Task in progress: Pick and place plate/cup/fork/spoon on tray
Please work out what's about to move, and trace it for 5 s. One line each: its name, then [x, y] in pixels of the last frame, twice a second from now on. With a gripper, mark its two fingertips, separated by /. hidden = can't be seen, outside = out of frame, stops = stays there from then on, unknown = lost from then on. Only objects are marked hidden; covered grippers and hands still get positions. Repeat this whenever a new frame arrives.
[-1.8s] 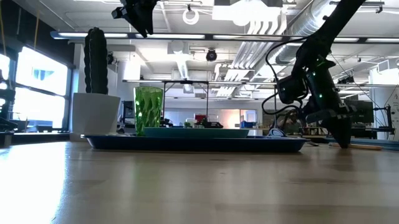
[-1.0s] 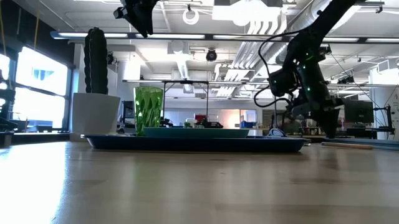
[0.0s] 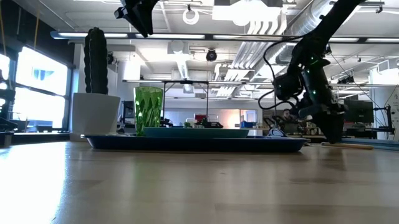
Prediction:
spoon with wooden handle: [339, 145] [337, 145] [334, 144] [327, 142] [314, 133] [280, 116] [261, 110] [258, 127] hidden hidden hidden
robot's right gripper: [332, 142]/[338, 141] [334, 148]/[339, 147] [335, 148]/[336, 148] [328, 143]/[329, 143] [311, 132]/[312, 132] [276, 112]/[277, 112] [261, 110]/[263, 110] [258, 130]/[260, 130] [258, 143]/[259, 143] [256, 143]/[261, 143] [256, 143]/[263, 143]

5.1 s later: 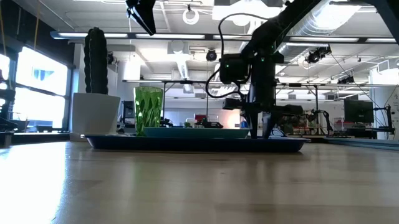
robot's right gripper: [256, 142]/[263, 143] [260, 132]/[267, 132] [259, 107]/[266, 107] [281, 86]/[287, 85] [347, 87]/[354, 84] outside outside outside outside outside outside

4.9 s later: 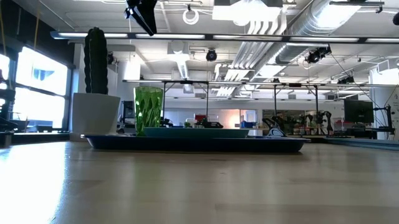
fork with wooden handle: hidden hidden hidden hidden hidden [394, 151] [370, 129] [330, 124] [292, 126] [276, 128] [270, 133]
robot's left gripper: [152, 35]/[154, 33] [152, 35]/[154, 33] [152, 35]/[155, 33] [152, 35]/[155, 33] [152, 35]/[155, 33] [157, 33]/[159, 31] [165, 29]/[167, 27] [165, 29]/[167, 28] [167, 28]/[167, 27] [167, 28]/[167, 27] [164, 31]/[166, 30]
robot's right gripper: outside outside outside outside outside outside [397, 134]/outside [321, 121]/[324, 121] [289, 123]/[291, 123] [275, 126]/[277, 126] [269, 134]/[271, 134]

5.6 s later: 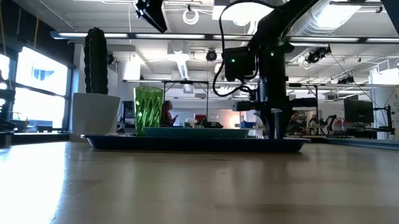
robot's left gripper: [163, 32]/[165, 30] [163, 32]/[165, 30] [163, 32]/[165, 30] [164, 32]/[165, 30] [164, 32]/[165, 30] [164, 31]/[166, 29] [144, 21]/[145, 17] [119, 34]/[119, 30] [109, 45]/[109, 40] [110, 48]/[108, 41] [113, 46]/[111, 37]
robot's right gripper: [274, 141]/[276, 141] [273, 143]/[278, 143] [276, 143]/[285, 142] [276, 143]/[284, 143] [274, 143]/[282, 143] [269, 122]/[277, 122] [239, 82]/[245, 85] [205, 29]/[208, 36] outside/[206, 6] outside outside

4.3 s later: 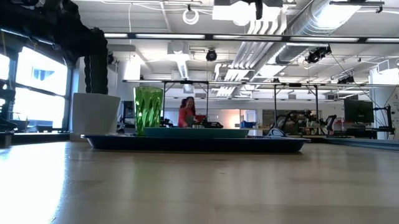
robot's left gripper: [107, 51]/[107, 45] [112, 49]/[110, 40] [113, 47]/[110, 39] [113, 47]/[110, 39] [112, 51]/[109, 43] [110, 72]/[109, 66] [112, 59]/[109, 53] [114, 66]/[111, 60] stops
robot's right gripper: outside outside outside [300, 24]/[301, 31] [312, 33]/[310, 41] [305, 56]/[303, 63] [304, 59]/[303, 66] stops

